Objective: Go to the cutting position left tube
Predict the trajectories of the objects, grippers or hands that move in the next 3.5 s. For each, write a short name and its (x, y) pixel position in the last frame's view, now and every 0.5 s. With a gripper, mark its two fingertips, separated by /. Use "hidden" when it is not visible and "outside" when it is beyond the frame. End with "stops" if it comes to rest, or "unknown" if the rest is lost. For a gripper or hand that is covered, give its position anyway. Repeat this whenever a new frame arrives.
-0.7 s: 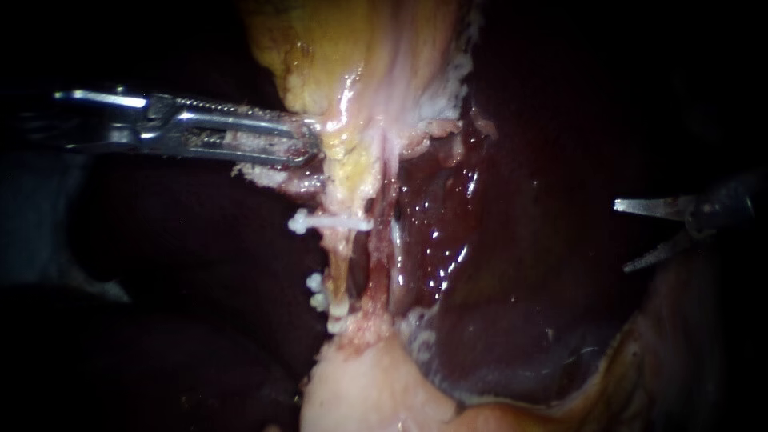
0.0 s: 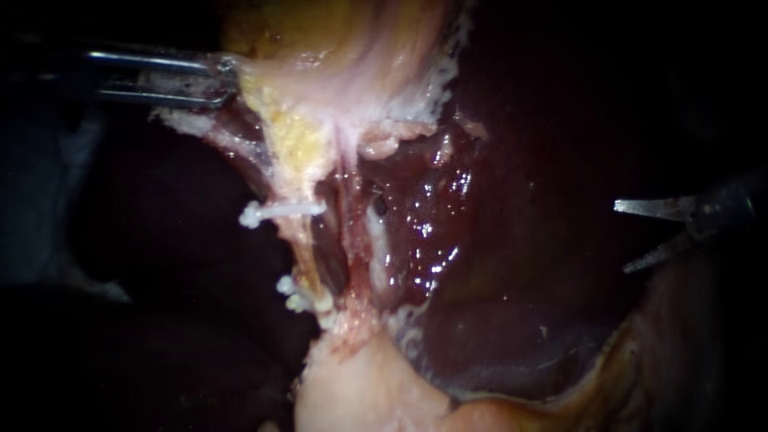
yellowish duct with white clips: (300, 233) (299, 232) (297, 232) (296, 232) (296, 232) (296, 233) (287, 242) (276, 254)
right gripper: (616, 206)/(624, 269) (524, 225)/(529, 290) (432, 243)/(435, 311) (352, 257)/(350, 324) (316, 251)/(308, 309) (281, 245)/(265, 293) (244, 247)/(232, 300) (208, 251)/(202, 313)

